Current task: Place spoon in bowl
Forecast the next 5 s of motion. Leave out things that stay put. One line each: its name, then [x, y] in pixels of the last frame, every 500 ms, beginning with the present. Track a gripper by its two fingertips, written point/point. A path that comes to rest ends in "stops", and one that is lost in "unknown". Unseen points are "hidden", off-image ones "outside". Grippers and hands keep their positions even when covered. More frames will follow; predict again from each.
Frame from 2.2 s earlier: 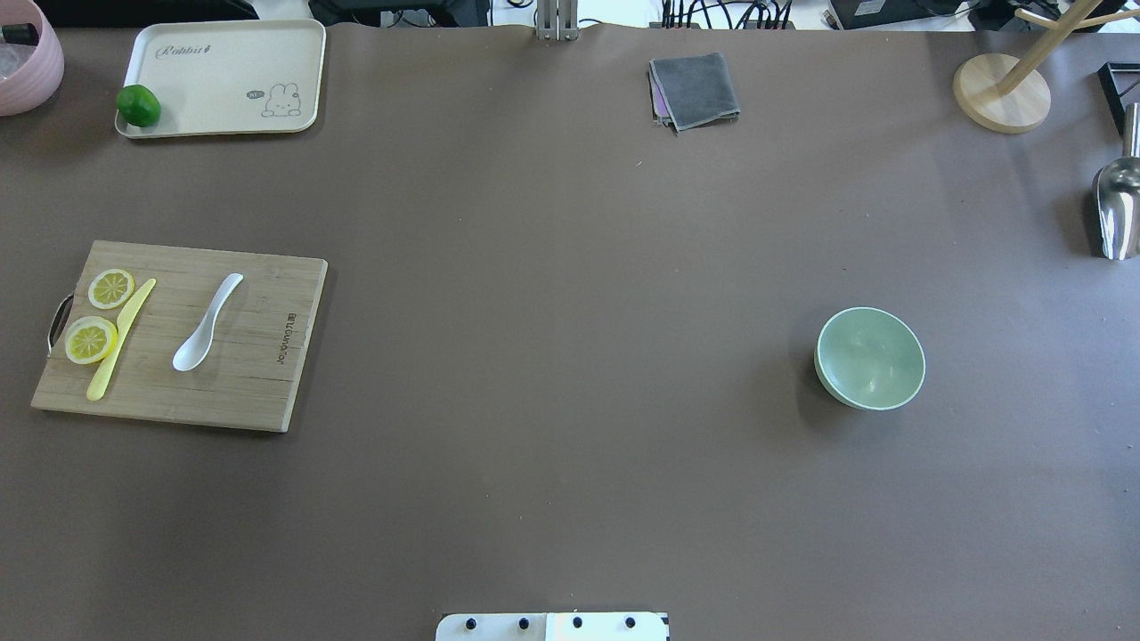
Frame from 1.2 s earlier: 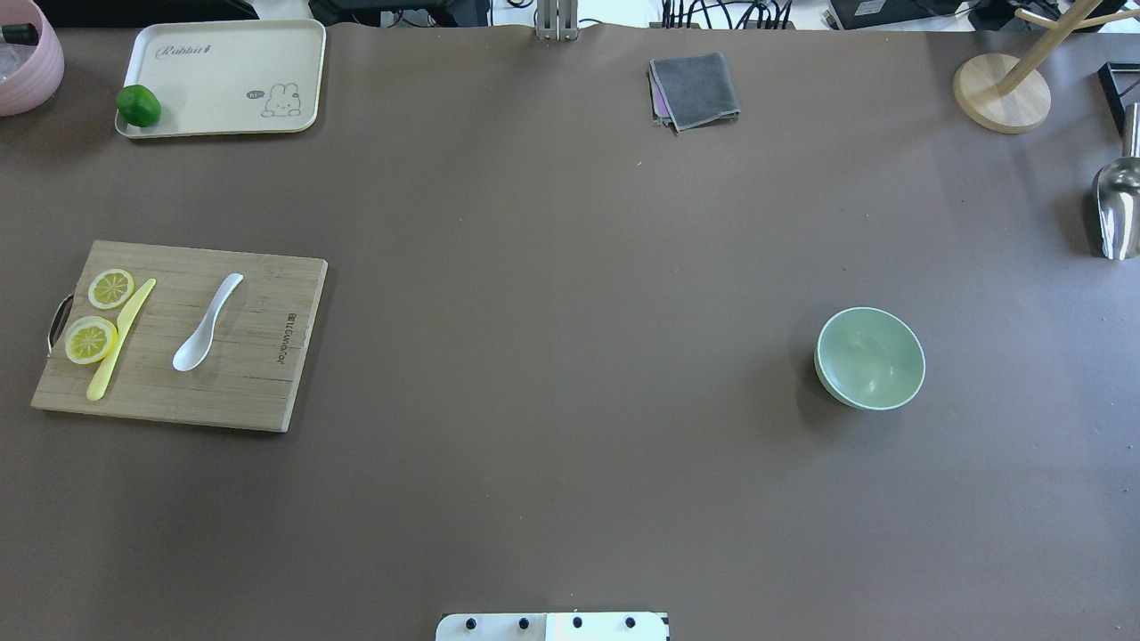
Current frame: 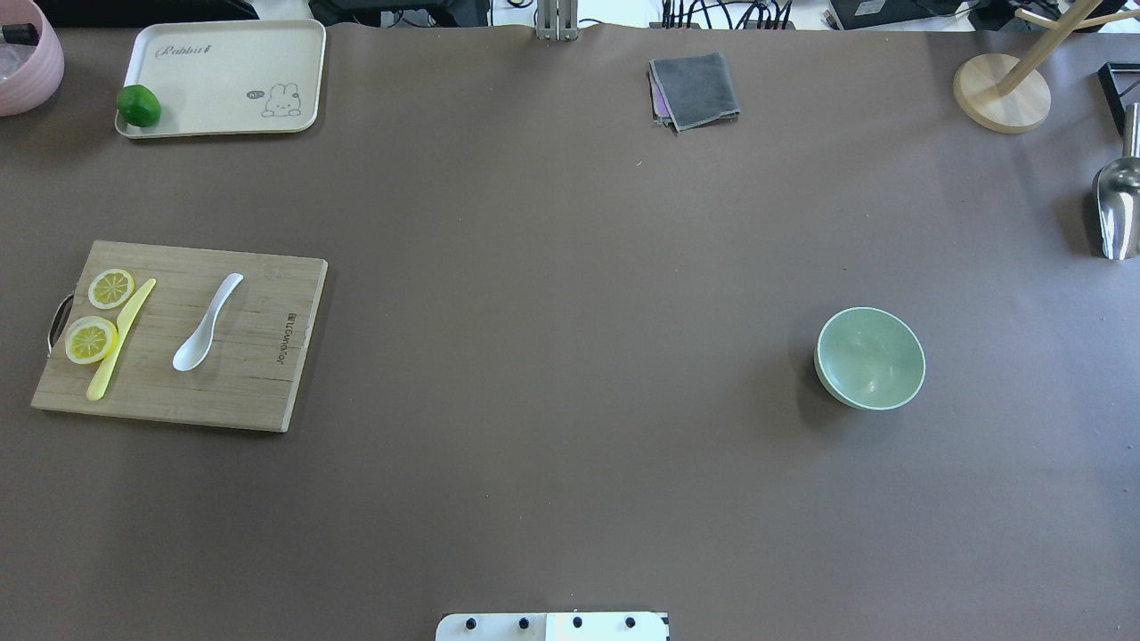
white ceramic spoon: [205, 326] [205, 326] [205, 326] [205, 326] [205, 326] [205, 326] [205, 326] [207, 326] [211, 327] [217, 328] [299, 340]
light green bowl: [869, 358] [869, 358] [869, 358] [869, 358] [868, 358] [856, 359] [814, 352] [717, 358] [610, 386] [570, 416] [558, 425]
robot's left gripper: outside [38, 257]/[104, 262] [133, 281]/[199, 285] [156, 290]/[221, 297] [157, 293]/[221, 301] [158, 300]/[222, 307] [167, 307]/[225, 315] [192, 309]/[229, 314] [206, 311]/[237, 316] [212, 311]/[235, 315] [240, 303]/[244, 304]
robot's right gripper: outside [1102, 247]/outside [969, 284]/[1025, 284] [904, 331]/[956, 325] [881, 358]/[924, 352] [892, 362]/[901, 361] [858, 348]/[861, 348] [741, 357]/[743, 357] [645, 395]/[648, 395] [613, 423]/[616, 423] [603, 426]/[607, 426]

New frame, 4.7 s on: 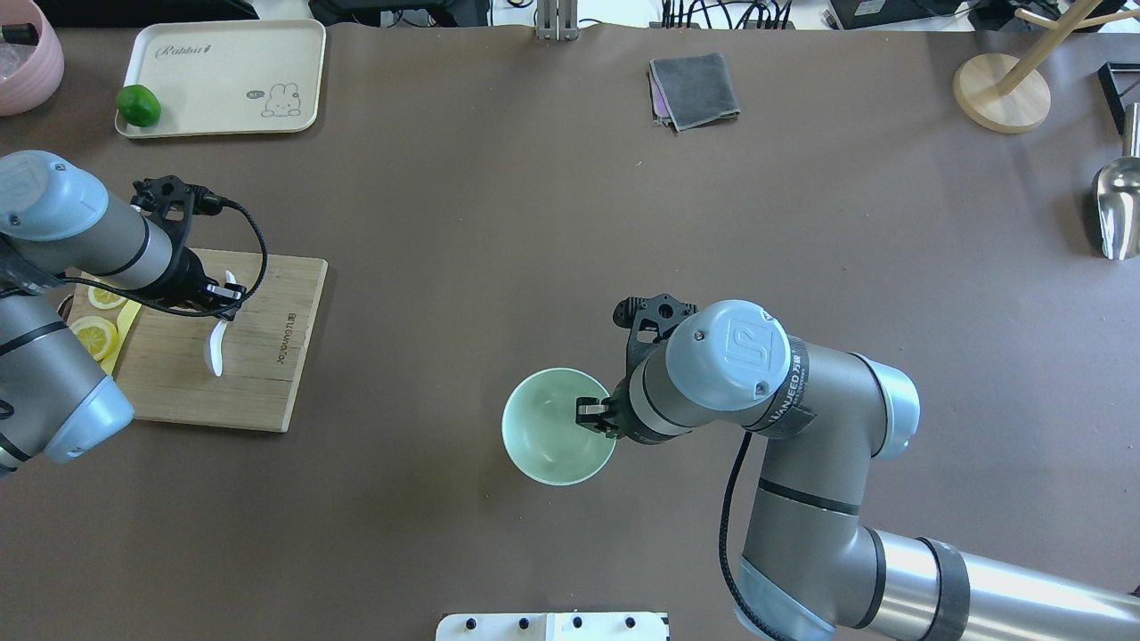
white ceramic spoon: [219, 328] [335, 345] [450, 363] [520, 388] [552, 404] stops
robot's left gripper: [217, 312]/[231, 314] [260, 295]/[264, 296] [408, 316]/[412, 316] [539, 382]/[544, 382] [497, 356]/[543, 360] [297, 256]/[359, 273] [41, 186]/[104, 213] outside outside outside outside
robot's right gripper: [609, 426]/[612, 426] [600, 424]/[606, 425] [638, 378]/[693, 383] [748, 328]/[817, 332] [798, 316]/[868, 320] [929, 295]/[997, 287] [1113, 260]/outside outside outside outside outside

